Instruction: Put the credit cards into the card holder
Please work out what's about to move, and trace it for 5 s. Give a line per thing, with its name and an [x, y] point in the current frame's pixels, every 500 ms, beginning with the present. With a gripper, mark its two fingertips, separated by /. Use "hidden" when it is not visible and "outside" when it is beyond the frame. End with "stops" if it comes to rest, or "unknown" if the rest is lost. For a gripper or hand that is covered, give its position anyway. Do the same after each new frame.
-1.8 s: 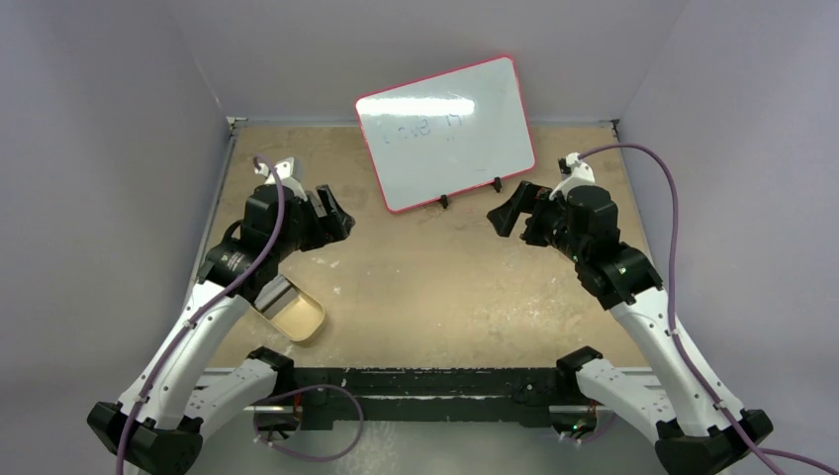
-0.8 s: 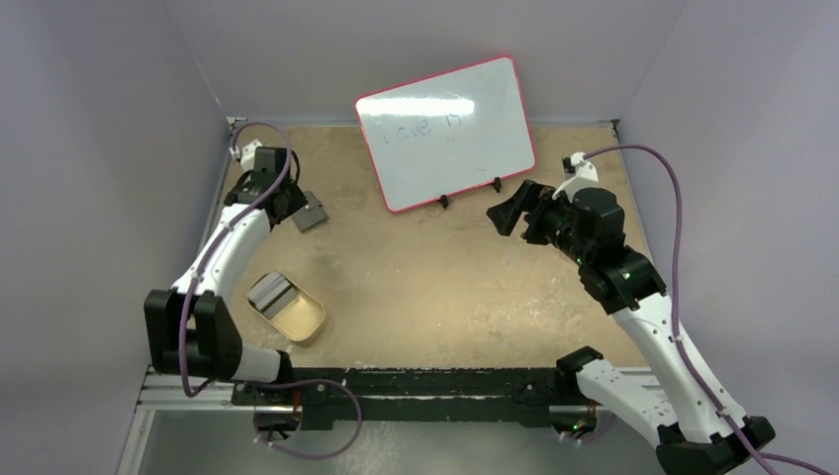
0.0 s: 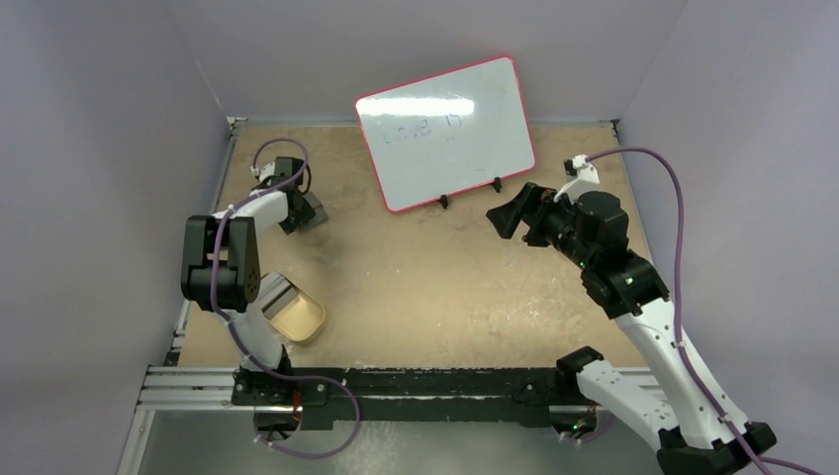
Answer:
grey card holder wallet: [309, 211] [322, 220] [334, 228] [349, 237] [369, 250] [397, 270] [422, 289] stops
robot's left gripper: [295, 227]/[305, 220] [302, 223]/[303, 223] [336, 244]/[337, 243] [322, 224]/[331, 219] [335, 232]/[344, 227] [387, 261]/[394, 258] [414, 282]/[421, 278] [370, 242]/[388, 232] [314, 236]/[335, 223] stops
robot's right gripper: [491, 210]/[522, 215] [489, 211]/[521, 215] [488, 218]/[520, 223] [490, 217]/[522, 222] [491, 221]/[521, 226] [479, 238]/[503, 244] [454, 260]/[473, 264] [420, 284]/[433, 284] [418, 284]/[431, 284] [424, 284]/[430, 283] [428, 283]/[428, 283]

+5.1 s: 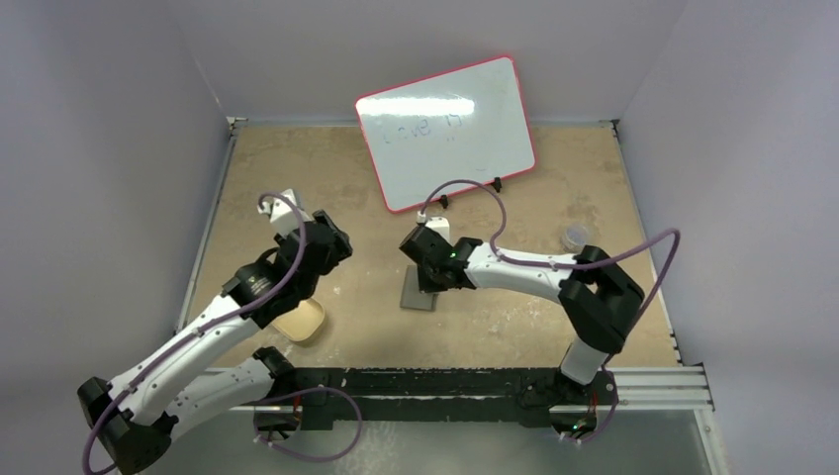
robot's left gripper: [324, 246]/[345, 235] [359, 262]/[379, 254] [376, 275]/[395, 268] [383, 279]/[402, 273] [397, 275]/[415, 270] [391, 283]/[408, 278] [390, 280]/[403, 276] [391, 280]/[403, 277] [393, 281]/[408, 276] stops
robot's right gripper: [426, 284]/[426, 284] [411, 277]/[411, 277] [422, 271]/[422, 271] [426, 270]/[426, 270] [426, 268]/[426, 268] [426, 268]/[426, 268] [425, 268]/[425, 268] [430, 269]/[430, 269] [425, 266]/[425, 266] [438, 269]/[438, 269] [465, 287]/[465, 287]

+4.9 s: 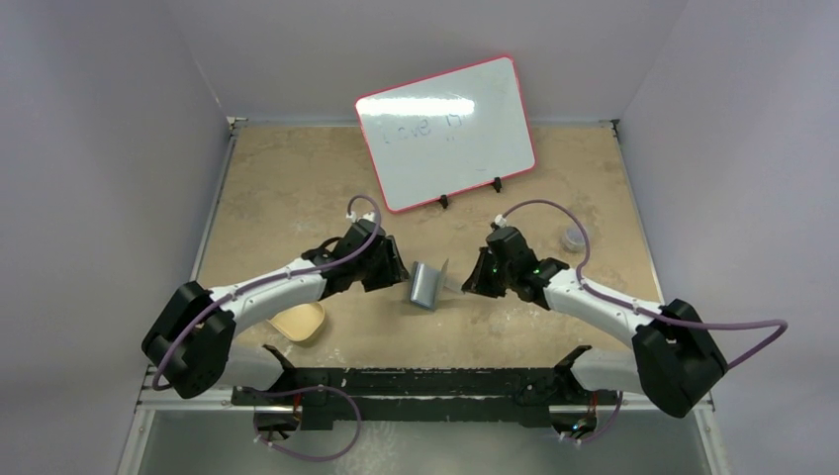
robot's left gripper: [393, 281]/[409, 276] [402, 284]/[418, 279] [402, 283]/[419, 278] [409, 281]/[424, 277] [420, 278]/[422, 277] [418, 277]/[419, 277] stops
robot's right gripper: [464, 287]/[464, 287] [466, 284]/[466, 284] [469, 287]/[469, 287] [470, 289]/[470, 289] [471, 290]/[472, 290] [454, 263]/[465, 266] [431, 264]/[442, 267] [420, 269]/[431, 273] [420, 271]/[427, 274] [423, 272]/[430, 275] [427, 274]/[434, 277]

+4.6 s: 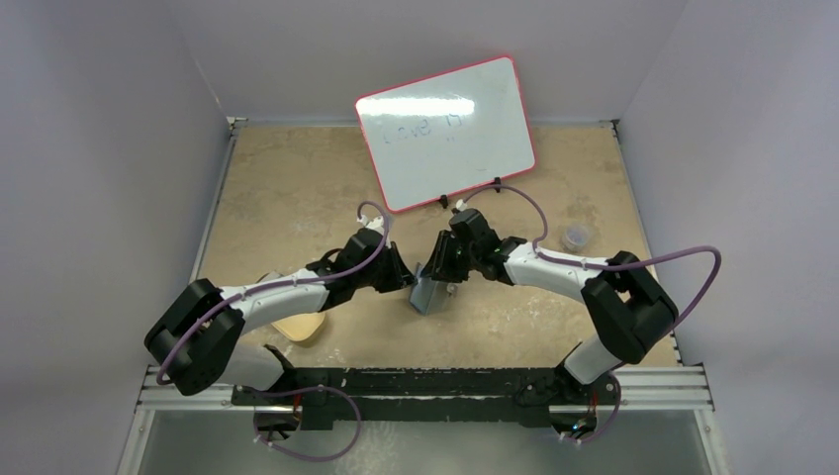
robot's right gripper: [424, 273]/[431, 275] [428, 275]/[436, 278] [420, 265]/[430, 268] [415, 266]/[424, 269] [413, 262]/[422, 265] [417, 268]/[425, 271] [413, 263]/[421, 266] [407, 269]/[415, 272] [418, 275]/[426, 277] [436, 275]/[445, 277] [410, 258]/[419, 260]

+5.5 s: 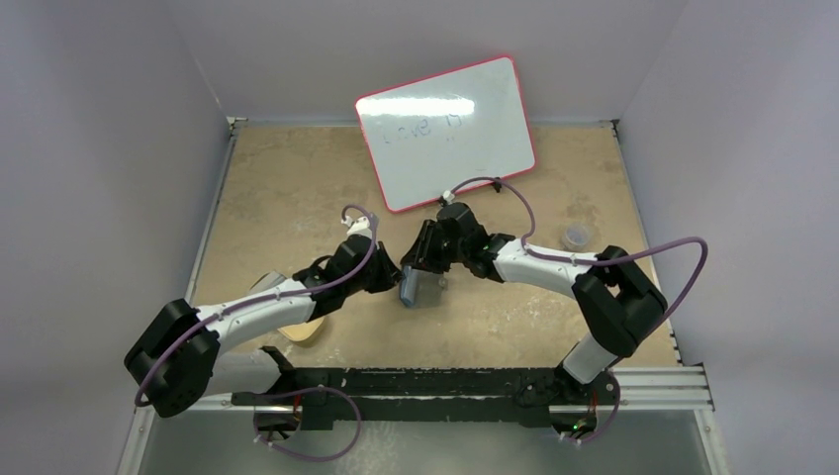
robot's left gripper: [402, 275]/[403, 275] [401, 275]/[402, 275] [400, 276]/[401, 276] [402, 275]/[403, 275] [404, 270]/[405, 270] [403, 266]/[405, 265] [399, 276]/[405, 273] [342, 264]/[363, 249] [264, 274]/[267, 248] [233, 310]/[230, 288] [240, 317]/[240, 314]
robot's right gripper: [403, 261]/[410, 264] [406, 263]/[413, 266] [406, 266]/[413, 268] [414, 276]/[421, 278] [423, 265]/[431, 267] [408, 266]/[415, 268] [417, 277]/[430, 281] [412, 277]/[427, 280] stops

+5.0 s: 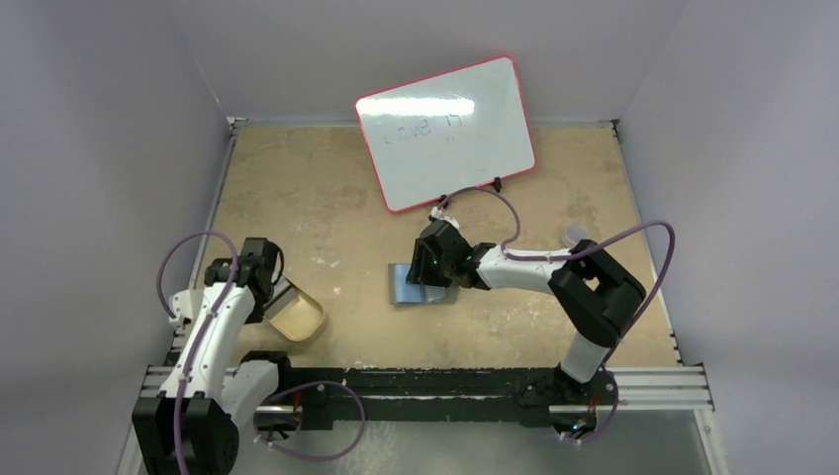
beige oval tray: [287, 308] [292, 304] [303, 279] [305, 270] stops
stack of grey credit cards: [273, 294] [279, 290] [287, 272] [286, 262] stops
robot's left gripper: [242, 318]/[242, 315] [262, 325]/[262, 324] [278, 304]/[278, 303] [279, 286]/[279, 284] [265, 251]/[282, 232] [280, 234]/[305, 232] [277, 254]/[305, 259] [276, 254]/[297, 259] [280, 248]/[298, 253] [275, 247]/[297, 253] [283, 246]/[294, 249]

